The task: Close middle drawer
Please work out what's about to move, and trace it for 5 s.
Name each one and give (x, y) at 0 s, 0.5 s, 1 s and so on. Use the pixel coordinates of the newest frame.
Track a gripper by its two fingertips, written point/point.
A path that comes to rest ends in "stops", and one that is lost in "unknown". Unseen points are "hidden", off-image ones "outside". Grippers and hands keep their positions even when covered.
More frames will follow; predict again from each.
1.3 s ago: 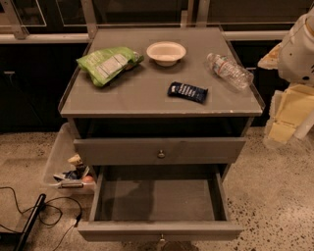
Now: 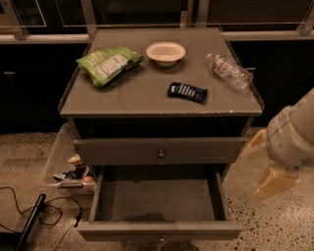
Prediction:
robot gripper: (242, 155)/(255, 196) (243, 184)/(251, 208) (244, 212)/(248, 220) (238, 216)/(241, 223) (231, 221)/(233, 227) (227, 224)/(229, 229) (225, 224)/(226, 229) (215, 225)/(216, 229) (209, 228)/(210, 233) (204, 232)/(205, 236) (200, 235)/(200, 240)

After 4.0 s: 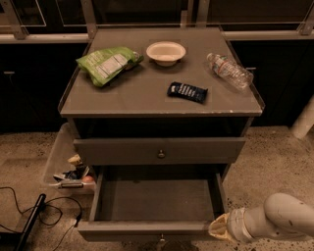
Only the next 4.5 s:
gray wooden drawer: (160, 205) (160, 205) (160, 205) (160, 205) (160, 205) (160, 200) (160, 188) (160, 179) (160, 177) (160, 175)
robot gripper: (209, 228)/(210, 233) (204, 232)/(205, 236) (200, 235)/(200, 240) (197, 237)/(198, 244) (198, 234)/(200, 248) (197, 228)/(200, 247) (194, 212)/(196, 234) (191, 201)/(193, 219) (190, 198)/(191, 201) (191, 188)/(194, 214)

